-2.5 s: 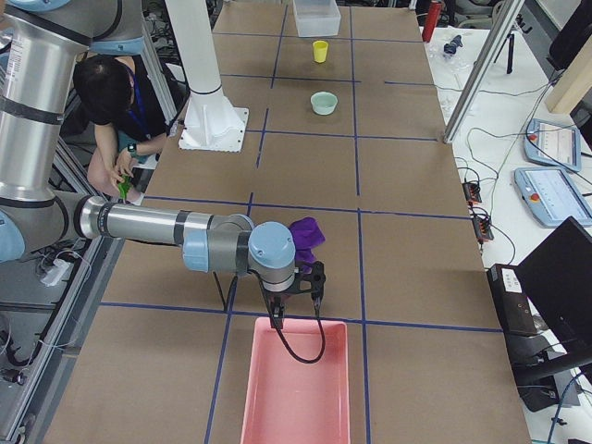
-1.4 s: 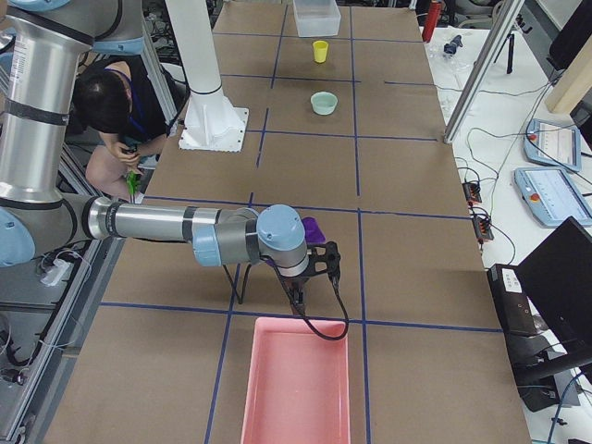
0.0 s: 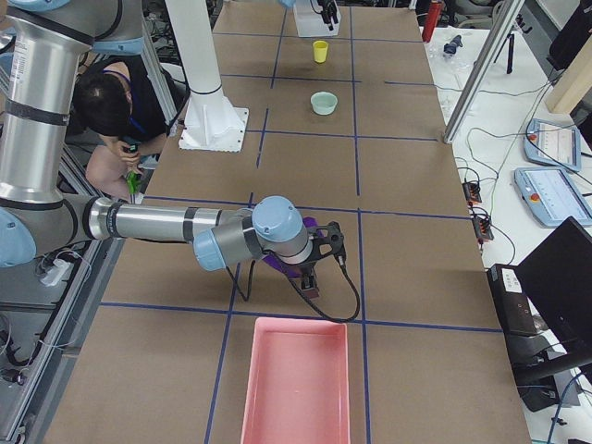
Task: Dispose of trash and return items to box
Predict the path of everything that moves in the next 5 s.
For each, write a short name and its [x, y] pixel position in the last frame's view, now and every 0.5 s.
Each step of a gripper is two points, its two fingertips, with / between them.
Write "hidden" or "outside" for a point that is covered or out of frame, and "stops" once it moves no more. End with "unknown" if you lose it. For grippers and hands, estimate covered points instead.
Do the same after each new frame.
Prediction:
yellow cup: [320, 51] [320, 51] [320, 51] [316, 51] [316, 38] [319, 17] [321, 7] [320, 5] [315, 13] [313, 16] [312, 18]
robot's left gripper: [337, 26]/[332, 33] [329, 42]/[328, 48] [326, 42]/[323, 48] [322, 48]/[322, 48] [319, 36]/[318, 36] [325, 9]/[325, 9] outside [325, 1]/[325, 1] [320, 11]/[320, 12] [315, 15]/[314, 15] [324, 10]/[317, 15]

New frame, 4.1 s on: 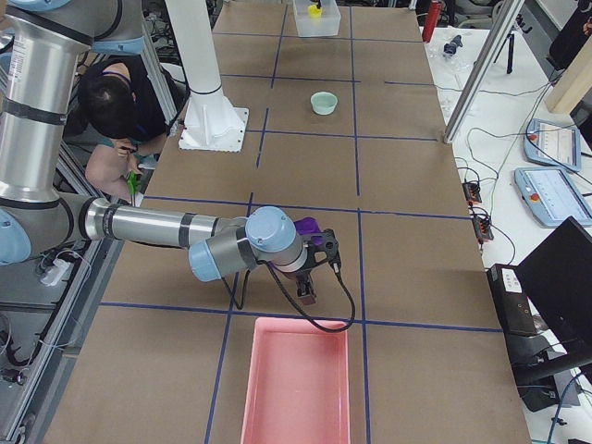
purple cloth: [288, 246] [288, 246] [288, 246] [288, 246] [288, 246] [288, 246] [288, 246] [291, 249] [303, 257] [304, 298] [303, 347]
robot's left gripper: [319, 13]/[319, 13] [315, 15]/[314, 16] [329, 7]/[319, 13] outside/[336, 6] outside/[344, 3] stops
robot's right gripper: [307, 264]/[313, 296] [307, 263]/[314, 296] [315, 248]/[327, 277] [311, 234]/[320, 261] [301, 223]/[307, 248] [291, 227]/[296, 245] [288, 235]/[291, 244] [293, 242]/[294, 244] [307, 246]/[308, 248] [313, 279]/[315, 281] [310, 344]/[316, 351]

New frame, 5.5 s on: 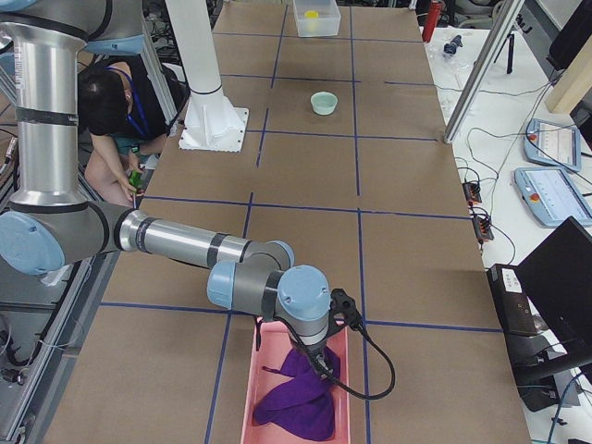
pale green bowl: [324, 103] [324, 103] [324, 103] [324, 103] [326, 95] [330, 79] [335, 63] [338, 55] hidden hidden hidden
robot's left gripper: [361, 0]/[352, 7] [354, 21]/[350, 27] [334, 63]/[336, 67] [320, 88]/[322, 93] [320, 96]/[320, 98] [320, 97]/[320, 97] [327, 75]/[327, 75] [345, 31]/[345, 31] outside outside outside
robot's right gripper: [305, 344]/[319, 369] [314, 324]/[325, 359] [322, 321]/[328, 349] [323, 320]/[329, 348] [322, 320]/[328, 348] [320, 321]/[326, 349] [320, 321]/[325, 349] [320, 321]/[325, 349] [320, 321]/[326, 349] stops

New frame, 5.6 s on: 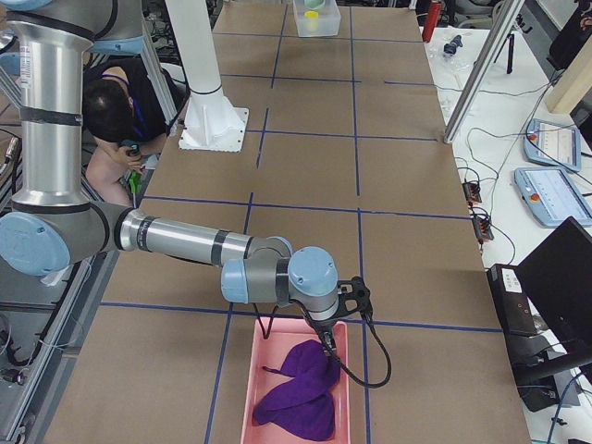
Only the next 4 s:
robot's left gripper: outside outside/[318, 1] outside outside outside stops
robot's right gripper: [324, 319]/[330, 347] [324, 319]/[330, 347] [327, 313]/[334, 341] [324, 303]/[332, 337] [316, 303]/[322, 337] [309, 293]/[314, 327] stops

